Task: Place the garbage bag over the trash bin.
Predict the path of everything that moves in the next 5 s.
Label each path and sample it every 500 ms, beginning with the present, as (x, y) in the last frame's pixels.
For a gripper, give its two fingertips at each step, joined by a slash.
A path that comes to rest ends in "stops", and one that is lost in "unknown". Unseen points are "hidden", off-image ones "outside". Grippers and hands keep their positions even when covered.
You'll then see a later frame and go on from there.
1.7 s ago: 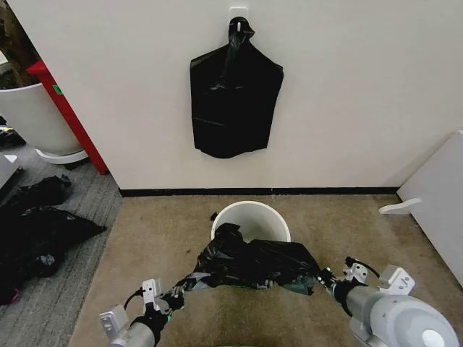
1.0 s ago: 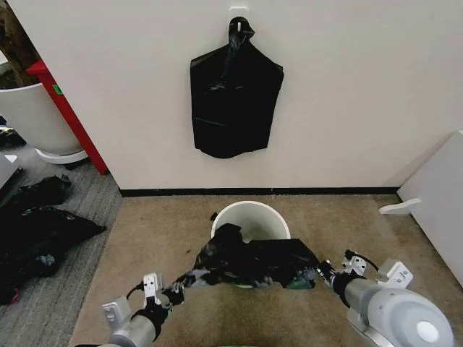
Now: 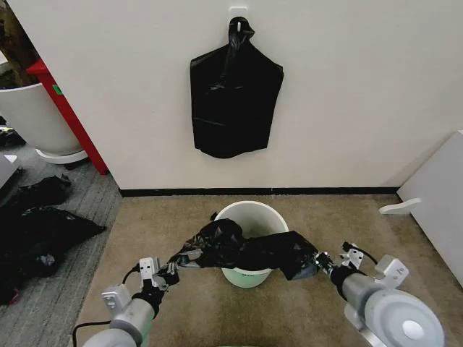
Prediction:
robot's left gripper: (180, 253)/(180, 253) (183, 250)/(186, 249) (170, 243)/(189, 240) (161, 249)/(189, 243) (188, 256)/(216, 258) (195, 253)/(222, 264) (182, 265)/(207, 260) (195, 269)/(214, 270) (205, 282)/(223, 281) (201, 275)/(210, 263) (205, 267)/(210, 256)
robot's right gripper: (313, 253)/(313, 252) (324, 261)/(310, 247) (339, 267)/(315, 244) (342, 251)/(319, 230) (332, 279)/(311, 251) (304, 280)/(293, 248) (296, 281)/(284, 253) (297, 289)/(284, 268) (301, 285)/(287, 266) (303, 281)/(289, 262) (303, 281)/(289, 261)

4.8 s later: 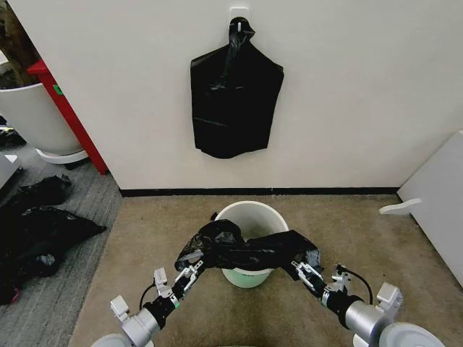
black garbage bag: (247, 252) (247, 252) (247, 252) (248, 257) stops
robot's left gripper: (203, 270)/(209, 257) (207, 262)/(211, 255) (208, 258)/(208, 258) (213, 260)/(213, 260) (206, 282)/(206, 282) (203, 264)/(203, 264) (201, 260)/(202, 260) (198, 280)/(203, 279) (191, 293)/(206, 293) (201, 287)/(218, 291) (196, 264)/(217, 263)
robot's right gripper: (302, 280)/(287, 260) (300, 275)/(292, 261) (296, 263)/(295, 261) (298, 261)/(298, 261) (299, 276)/(299, 276) (300, 263)/(300, 262) (301, 260)/(301, 260) (307, 273)/(300, 265) (315, 287)/(296, 270) (333, 250)/(307, 239) (323, 197)/(299, 201)

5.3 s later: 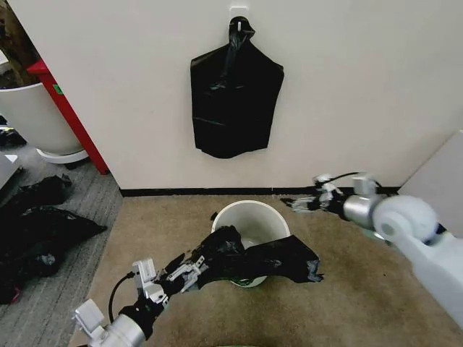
black garbage bag: (248, 260) (248, 260) (248, 260) (248, 260) (248, 260) (242, 254) (234, 248) (231, 235) (230, 213) (232, 213) (235, 223)
pale green trash bin: (250, 244) (250, 244) (250, 244) (250, 244) (250, 244) (248, 239) (246, 232) (247, 223) (250, 212) (252, 219) (255, 230)
robot's left gripper: (184, 255)/(206, 248) (156, 275)/(184, 264) (125, 255)/(155, 246) (107, 221)/(140, 217) (107, 217)/(139, 214) (114, 215)/(145, 213) (115, 216)/(146, 212) (116, 217)/(147, 213) (119, 218)/(149, 212) (131, 210)/(162, 206) (134, 208)/(164, 204)
robot's right gripper: (301, 187)/(281, 198) (269, 184)/(252, 199) (262, 196)/(248, 212) (263, 197)/(249, 212) (261, 200)/(248, 215) (257, 207)/(250, 215) (253, 210)/(253, 210) (267, 205)/(267, 205) (276, 195)/(276, 195) (282, 214)/(281, 214) (284, 231)/(284, 231)

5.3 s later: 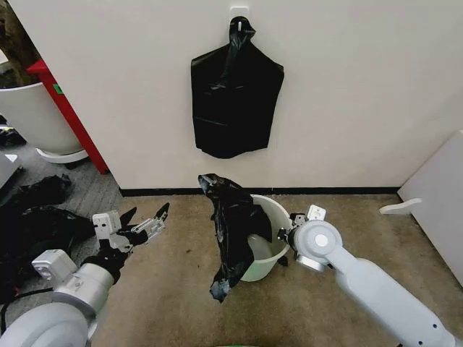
robot's left gripper: (135, 209)/(165, 204) (135, 209)/(165, 204) (137, 208)/(167, 204) (137, 206)/(166, 202) (117, 209)/(145, 204) (117, 212)/(145, 208) (117, 211)/(146, 206) (120, 212)/(148, 207) (145, 209)/(173, 207) (164, 213)/(191, 214) (188, 219)/(214, 220)
robot's right gripper: (284, 236)/(284, 236) (288, 242)/(281, 239) (302, 242)/(281, 232) (317, 221)/(289, 214) (265, 211)/(237, 214) (234, 216)/(205, 221) (228, 220)/(209, 221) (224, 222)/(221, 222) (236, 221)/(236, 221) (242, 219)/(242, 219) (250, 221)/(250, 221)

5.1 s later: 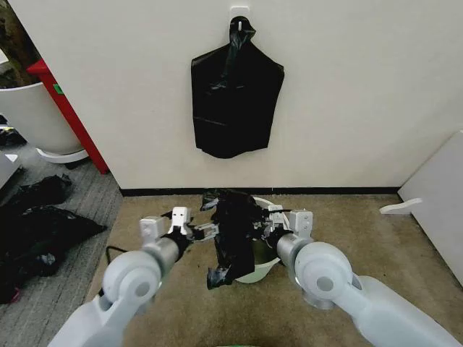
black garbage bag: (236, 233) (236, 235) (237, 236) (238, 236) (239, 236) (238, 233) (235, 222) (232, 212) (230, 206) stops
pale green trash bin: (253, 239) (253, 239) (253, 239) (253, 239) (256, 241) (255, 242) (243, 231) (232, 221) (226, 215) (225, 212) (224, 210)
robot's left gripper: (190, 219)/(216, 220) (206, 223)/(233, 223) (209, 227)/(236, 227) (213, 229)/(235, 228) (222, 231)/(230, 230) (224, 233)/(225, 233) (210, 216)/(211, 216) (189, 201)/(190, 201) (187, 196)/(188, 196) stops
robot's right gripper: (251, 220)/(251, 220) (257, 221)/(257, 221) (260, 221)/(260, 221) (261, 221)/(261, 221) (261, 220)/(261, 220) (263, 218)/(262, 218) (273, 204)/(273, 204) (282, 197)/(282, 197) (290, 205)/(290, 205) (287, 213)/(287, 213) (297, 210)/(286, 212)

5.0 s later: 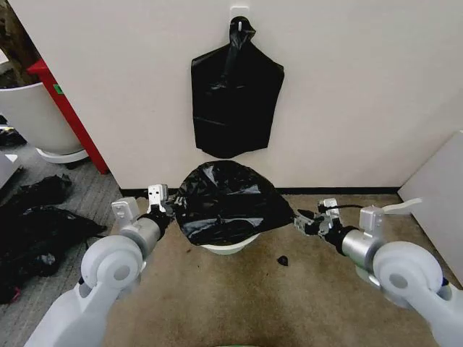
black garbage bag: (229, 204) (225, 205) (222, 206) (221, 204) (221, 204) (222, 205) (227, 210) (233, 215) (237, 216) (235, 212) (230, 208)
pale green trash bin: (224, 210) (218, 210) (214, 211) (212, 206) (213, 206) (214, 207) (216, 214) (221, 220) (223, 221) (225, 216) (223, 213)
robot's left gripper: (186, 193)/(187, 192) (179, 196)/(180, 195) (177, 192)/(178, 192) (175, 187)/(176, 187) (176, 186)/(177, 186) (177, 187)/(178, 187) (178, 194)/(179, 194) (185, 195)/(186, 195) (189, 193)/(190, 193) (190, 190)/(190, 190) (186, 192)/(187, 192)
robot's right gripper: (297, 211)/(286, 213) (305, 207)/(279, 213) (278, 169)/(251, 186) (234, 168)/(210, 192) (230, 182)/(214, 198) (230, 183)/(226, 187) (232, 167)/(231, 167) (250, 168)/(250, 168) (260, 180)/(260, 180) (275, 184)/(272, 185) (295, 160)/(280, 166)

